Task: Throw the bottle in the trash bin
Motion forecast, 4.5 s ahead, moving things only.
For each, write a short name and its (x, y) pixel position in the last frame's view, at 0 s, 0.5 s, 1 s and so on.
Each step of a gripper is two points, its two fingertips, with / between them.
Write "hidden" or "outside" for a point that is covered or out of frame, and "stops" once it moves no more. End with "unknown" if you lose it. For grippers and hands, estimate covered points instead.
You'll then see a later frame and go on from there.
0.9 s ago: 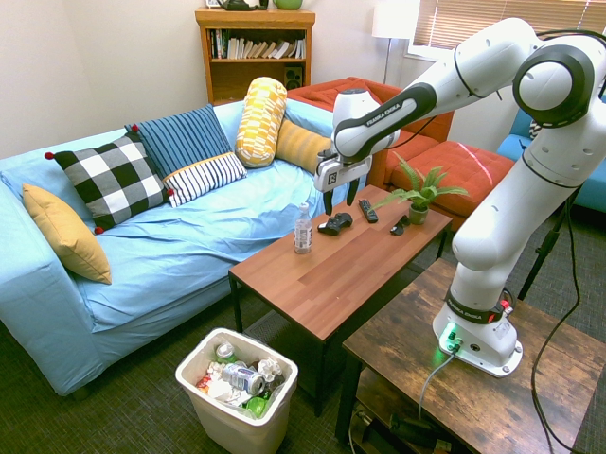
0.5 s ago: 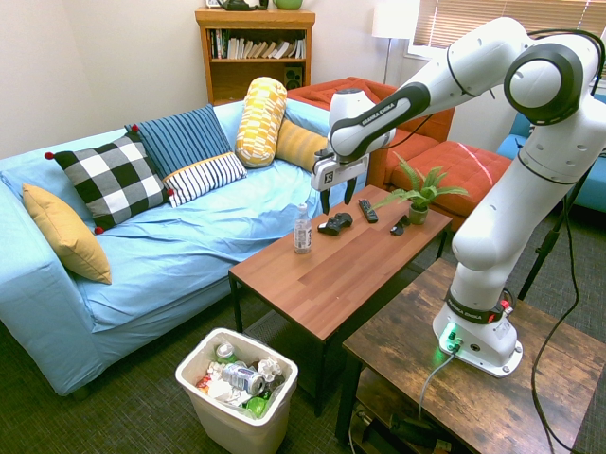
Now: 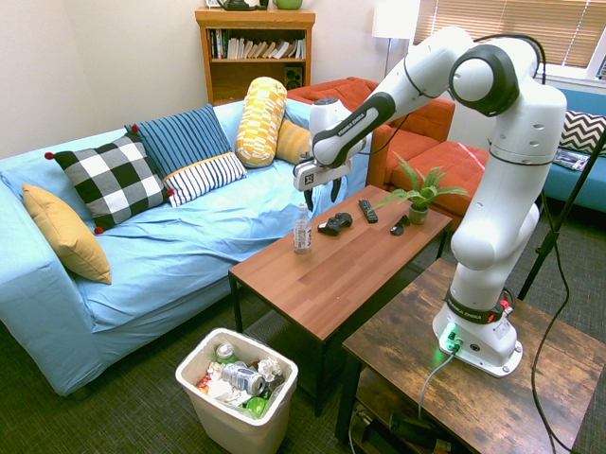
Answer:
clear plastic water bottle: (302, 230) (302, 230) (302, 230) (302, 230) (302, 230) (303, 229) (278, 254) (239, 293) (227, 339) (221, 344)
robot gripper: (311, 211)/(333, 201) (301, 215)/(323, 207) (299, 216)/(318, 208) (297, 216)/(314, 209) (295, 217)/(311, 210) (296, 215)/(308, 209) (270, 242)/(281, 235) (231, 282)/(242, 273) (217, 330)/(227, 320) (211, 335)/(223, 325)

